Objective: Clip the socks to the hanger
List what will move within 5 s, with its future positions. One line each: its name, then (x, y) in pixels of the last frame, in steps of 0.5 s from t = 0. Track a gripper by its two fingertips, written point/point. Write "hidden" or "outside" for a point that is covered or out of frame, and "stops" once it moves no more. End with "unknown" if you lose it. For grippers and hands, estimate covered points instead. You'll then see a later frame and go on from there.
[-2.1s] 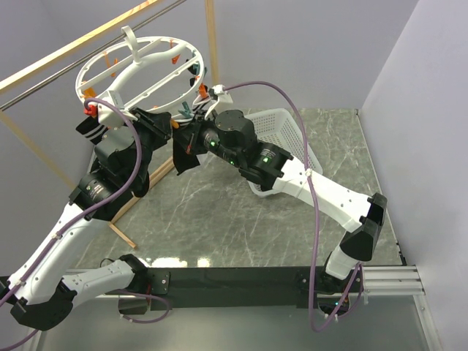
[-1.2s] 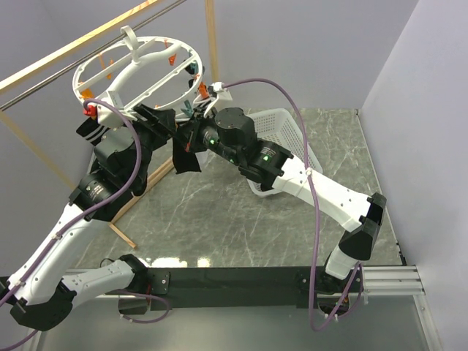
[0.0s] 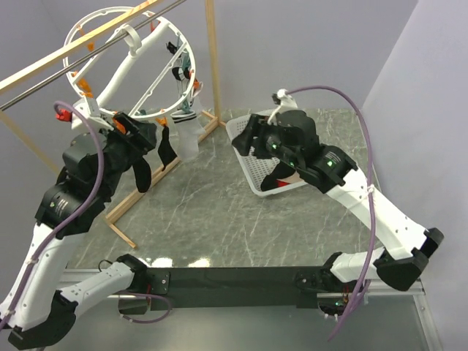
black sock: (166, 148) (183, 155) (177, 149) (181, 149) (182, 149) (181, 146) (183, 147) (182, 146) (186, 147) (186, 146) (190, 146)
robot's left gripper: (134, 135)/(154, 125) (141, 142)/(161, 135) (143, 127)/(161, 125) (146, 121)/(163, 120) (150, 118)/(166, 118) (151, 117)/(167, 118) (153, 118)/(168, 119) (154, 125)/(167, 123) (146, 129)/(162, 126) (150, 127)/(166, 127) (160, 125)/(173, 128)
robot's right gripper: (234, 140)/(251, 141) (235, 152)/(251, 152) (196, 100)/(209, 104) (181, 96)/(190, 103) (178, 97)/(186, 104) (174, 98)/(183, 106) (172, 100)/(177, 105) (173, 100)/(176, 103) (175, 98)/(177, 101) (176, 98)/(178, 101) (179, 96)/(181, 99)

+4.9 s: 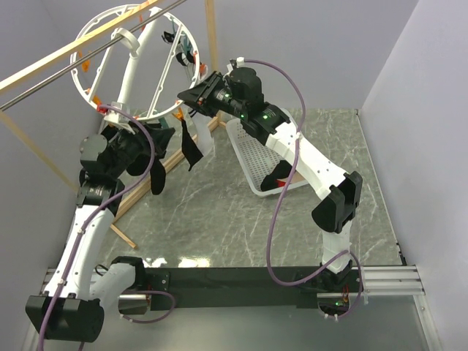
white round clip hanger: (135, 62) (137, 61) (139, 60) (140, 60) (138, 61) (137, 63) (137, 62) (140, 60) (144, 57) stops
robot's left gripper: (160, 125)/(173, 128) (152, 121)/(168, 124) (152, 121)/(167, 126) (155, 121)/(167, 126) (158, 123)/(164, 126) (156, 124)/(161, 126) (155, 122)/(161, 124) (153, 122)/(169, 128) (157, 116)/(172, 124) (158, 109)/(173, 117) (159, 108)/(173, 116)

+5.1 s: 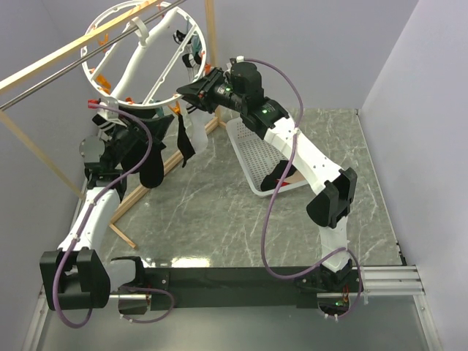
white round clip hanger: (143, 55) (139, 60) (138, 61) (137, 62) (137, 63) (137, 63) (137, 63) (140, 61) (141, 60) (142, 58) (147, 57)
robot's left gripper: (158, 107)/(172, 115) (157, 111)/(171, 117) (160, 109)/(172, 116) (161, 106)/(169, 111) (165, 108)/(169, 110) (161, 106)/(169, 109) (164, 105)/(168, 107) stops

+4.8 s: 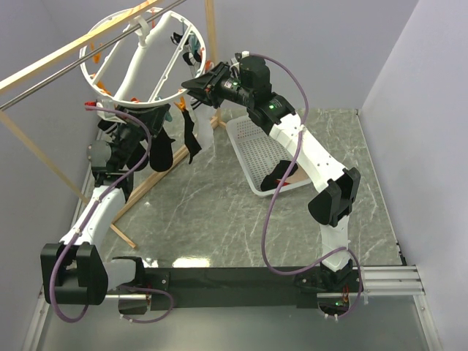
white round clip hanger: (143, 58) (156, 56) (152, 56) (151, 56) (151, 57) (152, 57) (152, 57) (151, 60) stops
black sock: (191, 137) (189, 139) (192, 142) (187, 140) (185, 142) stops
black sock: (278, 175) (278, 175) (278, 175) (278, 175) (278, 175) (276, 175) (273, 175) (262, 164) (256, 159) stops
beige and red sock: (293, 175) (293, 175) (293, 175) (293, 175) (293, 175) (290, 173) (286, 171) (263, 156) (254, 150) stops
robot's left gripper: (164, 102)/(167, 103) (164, 104)/(167, 105) (162, 105)/(166, 105) (159, 104)/(162, 104) (157, 104)/(160, 104) (157, 104)/(160, 104) (157, 104)/(160, 104) stops
robot's right gripper: (182, 86)/(183, 89) (186, 81)/(194, 93) (230, 89)/(242, 93) (273, 135)/(289, 139) (283, 160)/(296, 163) (279, 165)/(292, 168) (282, 161)/(282, 161) (266, 134)/(267, 134) (256, 151)/(264, 152) (258, 139)/(267, 139) (258, 144)/(264, 144)

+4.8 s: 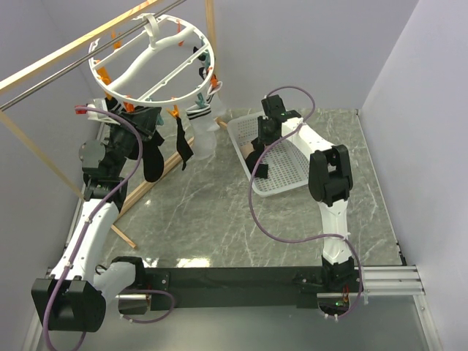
white round clip hanger: (151, 61) (150, 61) (148, 62) (145, 64) (143, 66) (143, 67) (140, 68) stops
black sock: (256, 159) (256, 158) (257, 157) (259, 160) (258, 174) (256, 183) (257, 184) (255, 182) (254, 179) (258, 177) (267, 172)
robot's left gripper: (155, 106)/(158, 106) (154, 107)/(158, 107) (153, 106)/(157, 106) (152, 107)/(155, 107) (151, 109)/(155, 109) (151, 110)/(155, 111) stops
robot's right gripper: (260, 144)/(266, 144) (260, 148)/(261, 148) (263, 140)/(263, 140) (264, 148)/(264, 148) (247, 173)/(247, 173) (249, 179)/(255, 175) (253, 179)/(261, 176) (252, 177)/(252, 177) (256, 176)/(256, 176) (260, 174)/(260, 174) (270, 154)/(270, 154)

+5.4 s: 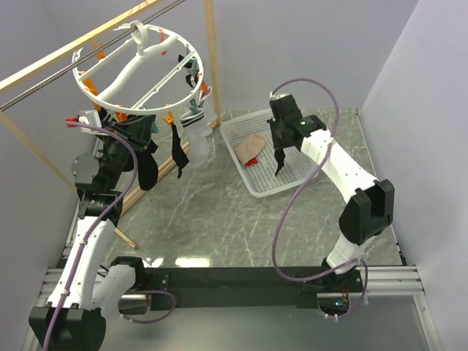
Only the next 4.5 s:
white round clip hanger: (138, 69) (138, 69) (138, 69) (137, 69) (137, 69) (137, 69) (135, 71) (132, 76) (128, 78) (125, 79)
black sock: (279, 159) (269, 165) (261, 160) (261, 160) (260, 159) (257, 157) (257, 154) (251, 173) (247, 183) (248, 183)
robot's left gripper: (149, 113)/(152, 114) (150, 113)/(153, 113) (150, 113)/(154, 113) (149, 114)/(153, 114) (150, 114)/(154, 114) (149, 115)/(153, 115) (147, 115)/(151, 115) (143, 116)/(147, 117) (143, 120)/(147, 121) (142, 123)/(146, 123)
robot's right gripper: (280, 144)/(280, 144) (263, 150)/(263, 150) (257, 156)/(272, 157) (269, 171)/(282, 172) (262, 174)/(273, 172) (263, 161)/(263, 161) (257, 149)/(257, 149) (235, 172)/(237, 173) (244, 166)/(257, 163) (246, 177)/(257, 170)

